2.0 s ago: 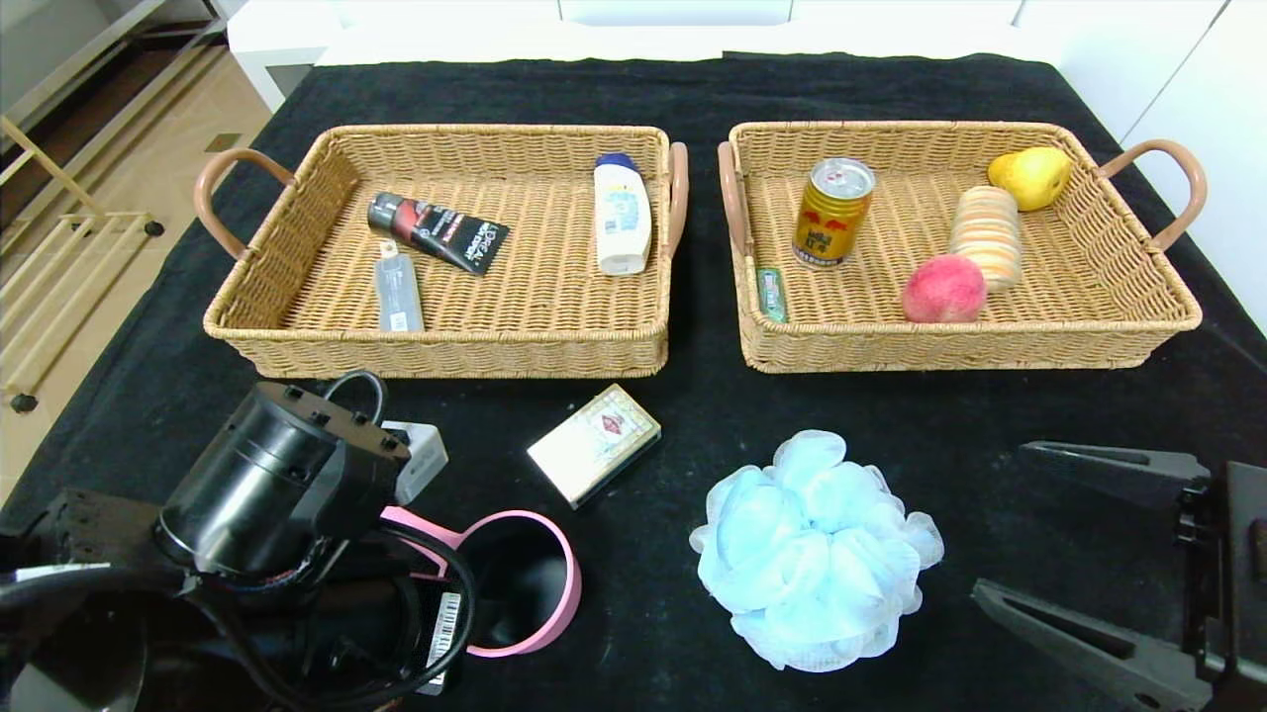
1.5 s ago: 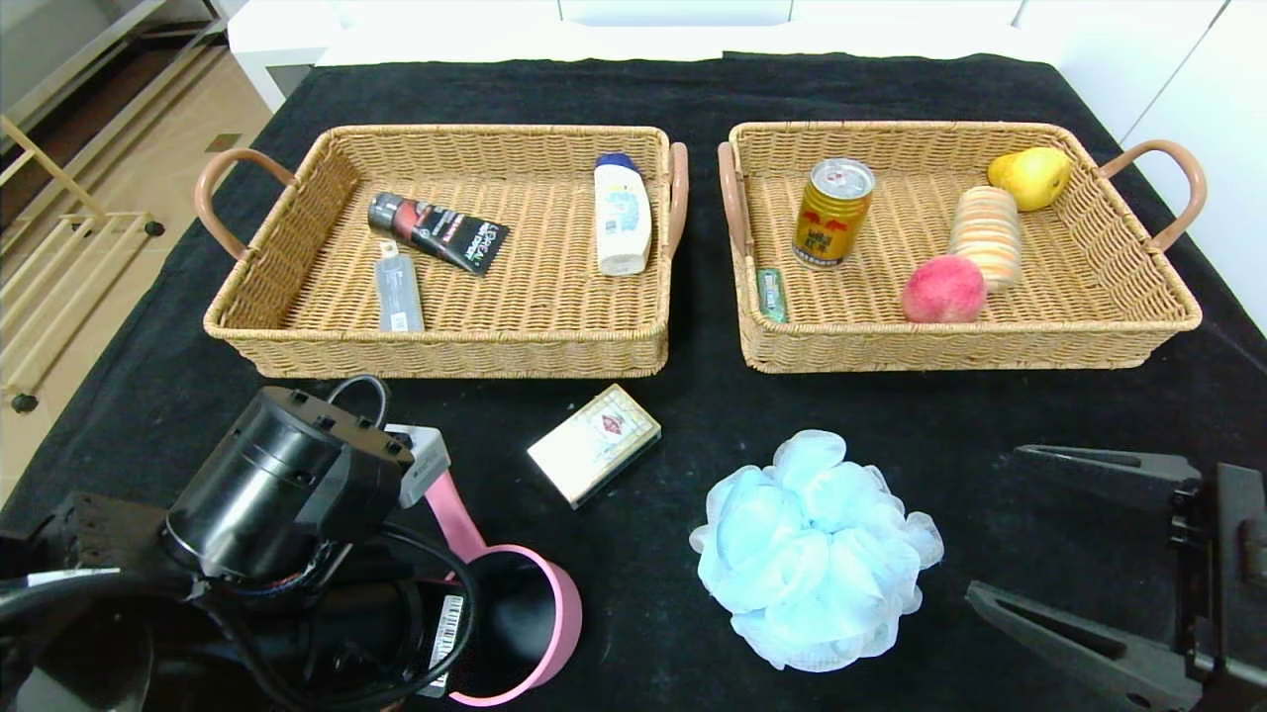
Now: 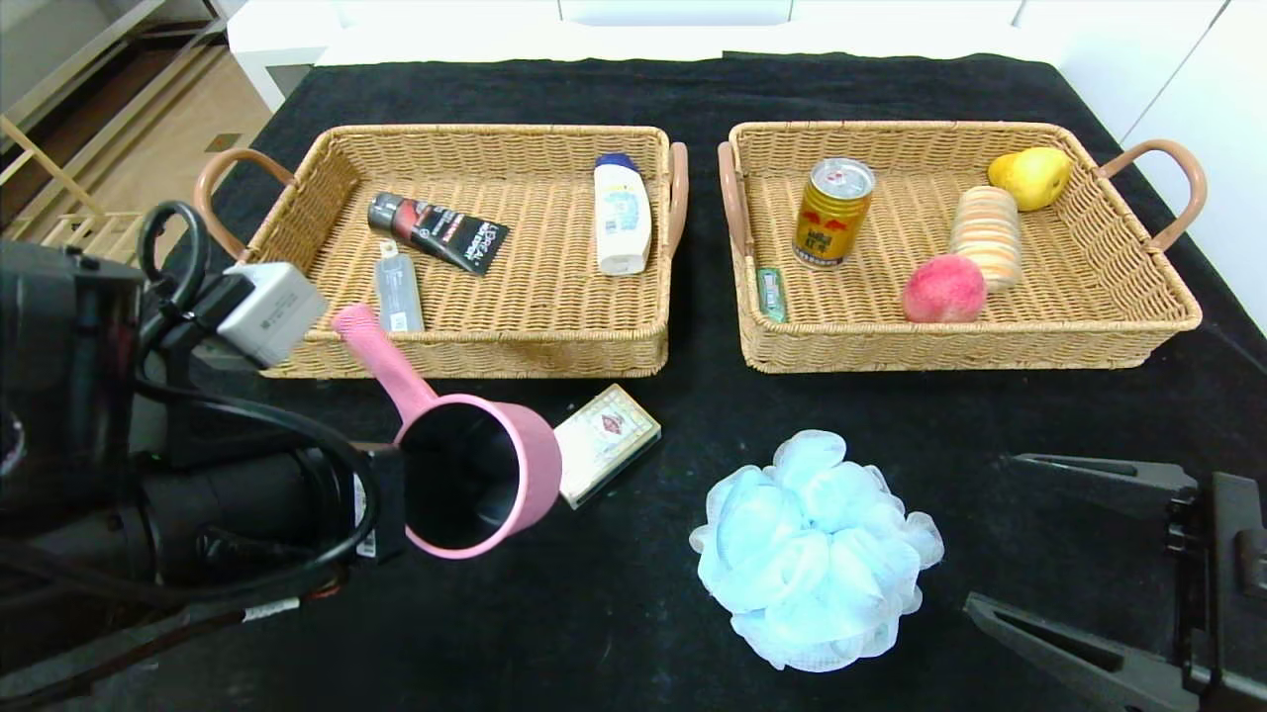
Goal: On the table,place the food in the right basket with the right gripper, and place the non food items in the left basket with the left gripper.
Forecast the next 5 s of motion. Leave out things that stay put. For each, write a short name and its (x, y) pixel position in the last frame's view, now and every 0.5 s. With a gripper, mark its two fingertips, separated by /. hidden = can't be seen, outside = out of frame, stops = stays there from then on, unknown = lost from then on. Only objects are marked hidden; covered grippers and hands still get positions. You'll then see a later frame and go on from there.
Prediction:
pink saucepan: (465, 457) (448, 315) (479, 237) (492, 212) (515, 229) (533, 237) stops
robot's left gripper: (427, 462)/(436, 463) (408, 319)/(417, 319) (438, 241)/(447, 240) (457, 226)/(465, 225) (446, 235)/(484, 232) (433, 241)/(506, 235) (466, 267)/(558, 271) (525, 327)/(631, 357) (590, 388)/(704, 454) (657, 392)/(782, 473) (714, 445)/(847, 555)
robot's right gripper: (980, 597)/(1022, 466) (980, 597)/(1022, 467) (986, 593)/(1028, 461) (990, 593)/(1032, 460) (989, 594)/(1031, 461) (990, 595)/(1032, 461) (1006, 589)/(1047, 451) (1028, 558)/(1073, 425) (1041, 515)/(1094, 397) (1047, 493)/(1105, 383) (1052, 476)/(1112, 372)

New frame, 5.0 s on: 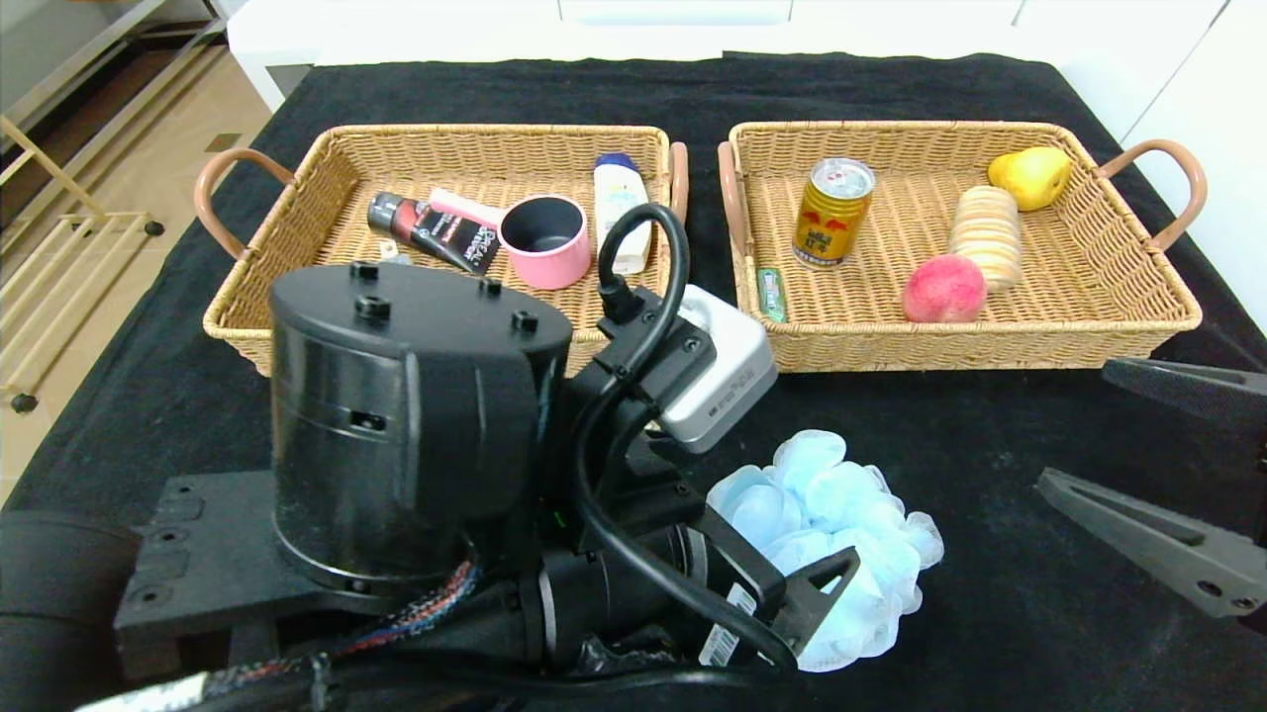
light blue bath pouf: (816, 552) (816, 551) (818, 538) (816, 531) (818, 529) (822, 527) (824, 524) (819, 507) (786, 428) (663, 343) (541, 258)
robot's left gripper: (714, 445)/(847, 555) (738, 497)/(862, 614) (739, 511)/(853, 618) (733, 509)/(843, 609) (728, 514)/(832, 607) (752, 542)/(801, 586) (766, 555)/(785, 572) (768, 551)/(787, 568) (734, 474)/(755, 489) (620, 356)/(641, 364) (513, 291)/(532, 296)
robot's right gripper: (1052, 476)/(1112, 372) (1067, 464)/(1129, 361) (1084, 458)/(1144, 355) (1094, 445)/(1157, 345) (1101, 446)/(1165, 344) (1099, 452)/(1161, 349) (1097, 456)/(1158, 352) (1108, 454)/(1168, 348) (1101, 448)/(1163, 346) (1079, 456)/(1142, 357) (1069, 463)/(1131, 364)

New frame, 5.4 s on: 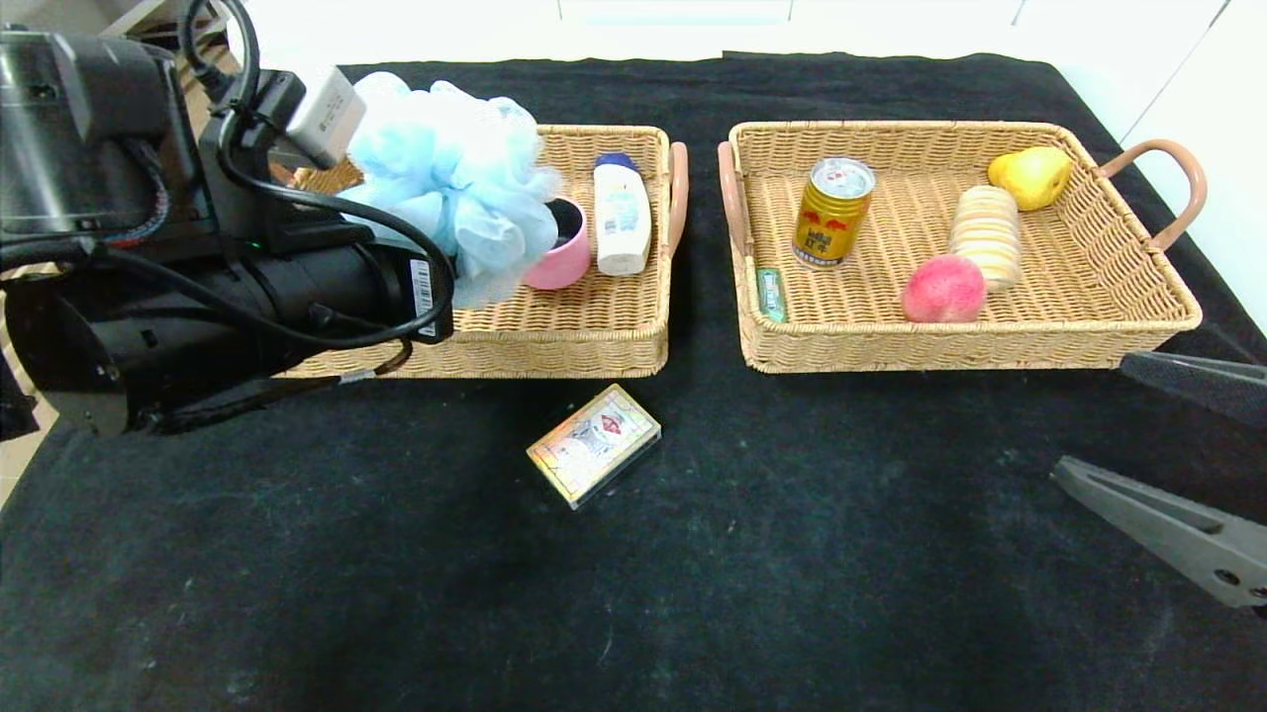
light blue bath pouf: (443, 190) (390, 180) (402, 206) (428, 257) stops
robot's left gripper: (441, 258)/(461, 261) (385, 237)/(405, 239) (367, 243)/(421, 248) (352, 246)/(441, 256) (358, 250)/(463, 271) (441, 323)/(547, 367) (518, 388)/(615, 443) (548, 391)/(640, 438) (551, 404)/(640, 450) (567, 416)/(626, 447) (572, 423)/(624, 450)
robot's right gripper: (1069, 464)/(1131, 365) (1072, 464)/(1133, 364) (1071, 465)/(1132, 365) (1069, 467)/(1130, 367) (1068, 469)/(1129, 369) (1073, 481)/(1134, 372) (1075, 485)/(1135, 374) (1074, 491)/(1133, 378) (1070, 492)/(1128, 380) stops

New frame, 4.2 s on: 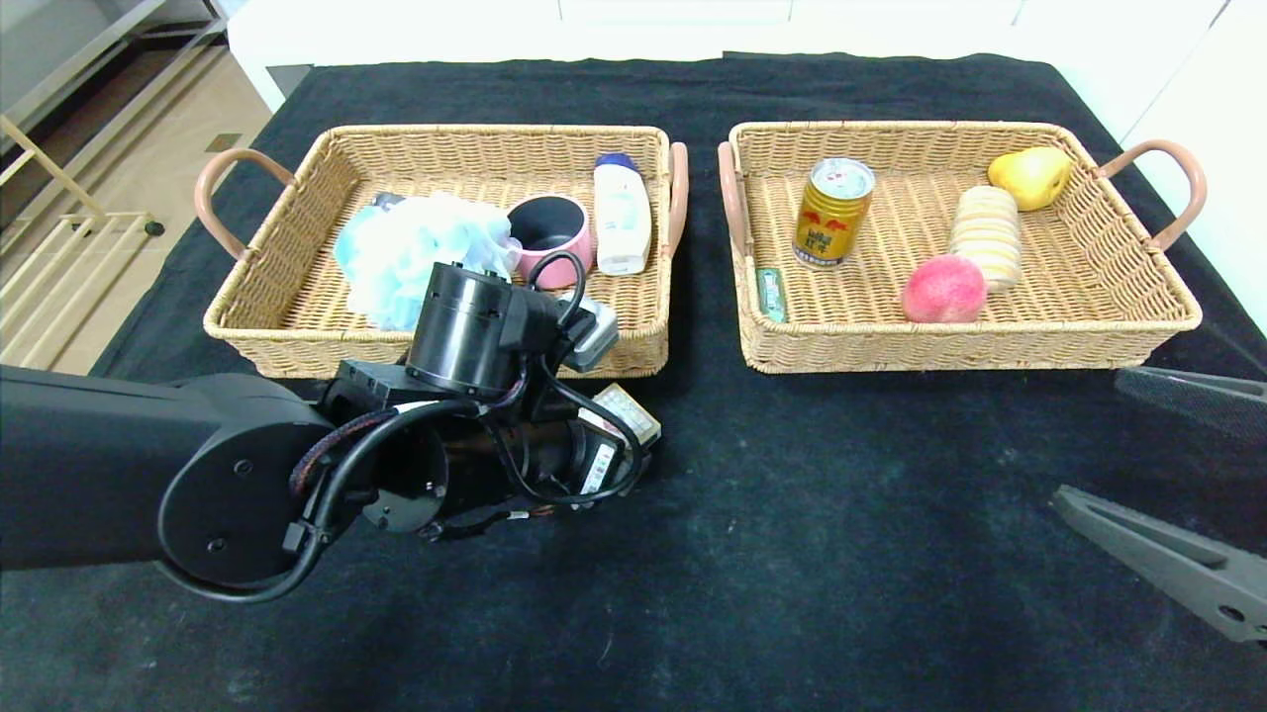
box of playing cards: (594, 445) (593, 445) (593, 445) (591, 443) (576, 393) (575, 303) (592, 232) (604, 222) (600, 233) (611, 275) (614, 283)
robot's left gripper: (551, 407)/(640, 453) (570, 419)/(624, 447) (572, 426)/(624, 453) (568, 422)/(620, 449) (545, 383)/(604, 412) (543, 287)/(608, 310) (563, 219)/(628, 234) (564, 206)/(623, 218) (563, 216)/(630, 229) (550, 217)/(637, 234) (537, 232)/(634, 254)
robot's right gripper: (1069, 492)/(1127, 380) (1066, 494)/(1124, 382) (1063, 500)/(1121, 387) (1055, 507)/(1112, 393) (1053, 509)/(1110, 394) stops

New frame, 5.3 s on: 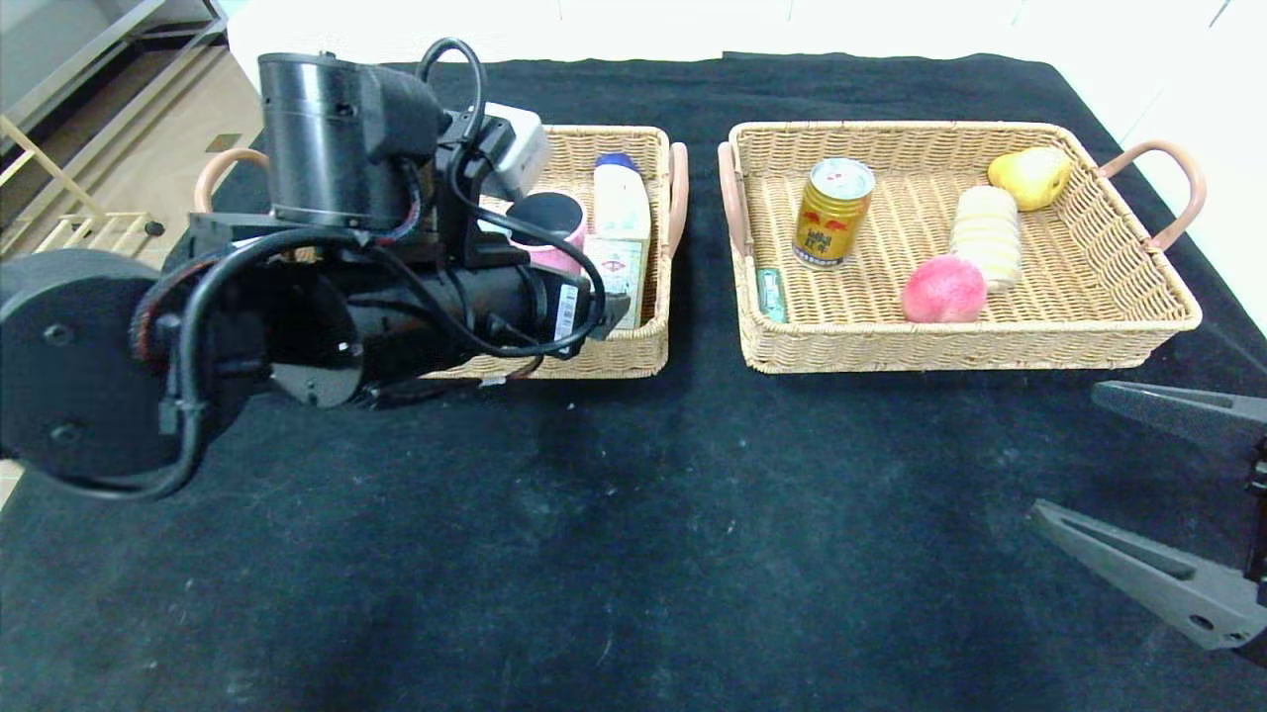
robot's left gripper: (519, 263)/(621, 292) (427, 352)/(537, 396) (312, 407)/(432, 455) (162, 450)/(308, 492) outside/(68, 572) outside outside outside outside outside outside
robot's right gripper: (1045, 506)/(1103, 395) (1041, 494)/(1104, 394) (1096, 489)/(1172, 405) (1232, 565)/outside outside outside outside outside outside outside outside

